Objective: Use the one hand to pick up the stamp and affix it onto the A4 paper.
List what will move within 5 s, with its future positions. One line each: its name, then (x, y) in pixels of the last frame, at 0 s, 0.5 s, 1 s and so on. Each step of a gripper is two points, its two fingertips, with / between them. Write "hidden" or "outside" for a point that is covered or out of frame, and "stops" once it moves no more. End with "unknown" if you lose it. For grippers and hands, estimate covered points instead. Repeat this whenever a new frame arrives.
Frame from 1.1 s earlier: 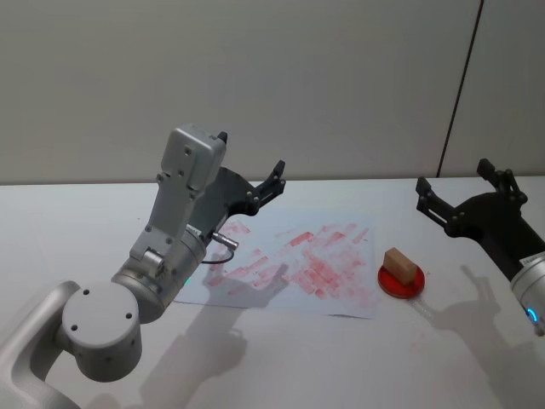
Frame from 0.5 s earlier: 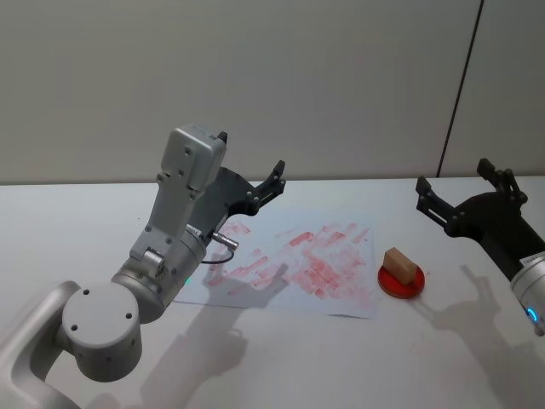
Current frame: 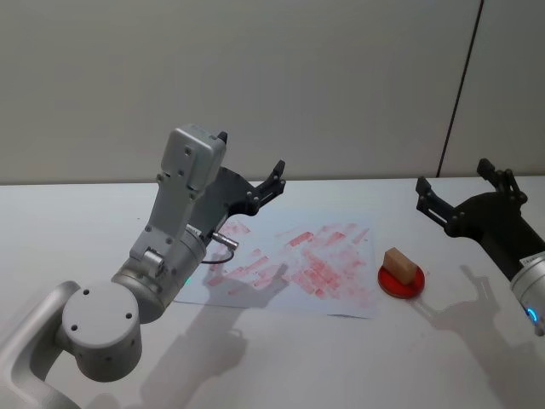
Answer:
wooden stamp block: (400, 266) (400, 266) (400, 266) (400, 266) (400, 266) (399, 266) (398, 266) (396, 266) (359, 242) (324, 229) (301, 258)
robot's right gripper: (423, 183)/(480, 165) (441, 207)/(497, 190) (438, 252)/(489, 233) (409, 266)/(455, 244) (386, 265)/(430, 242) (372, 267)/(411, 244) (375, 263)/(396, 250) (380, 259)/(389, 253) (357, 226)/(367, 220) (301, 223)/(310, 217) (285, 258)/(293, 251)

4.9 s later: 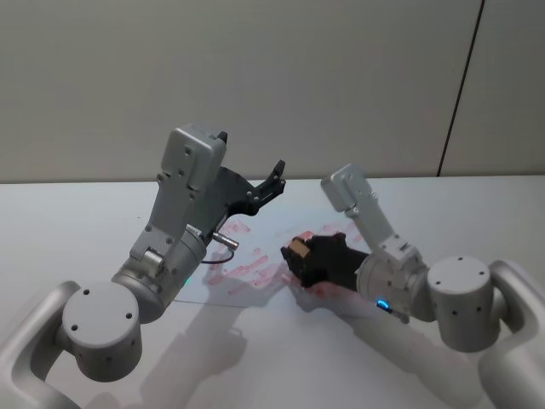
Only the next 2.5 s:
wooden stamp block: (302, 255) (296, 270) (324, 242) (352, 214) (400, 229) (417, 252)
robot's right gripper: (286, 253)/(294, 246) (283, 269)/(291, 261) (283, 242)/(292, 235) (327, 202)/(337, 196) (388, 222)/(398, 216) (403, 248)/(413, 243)

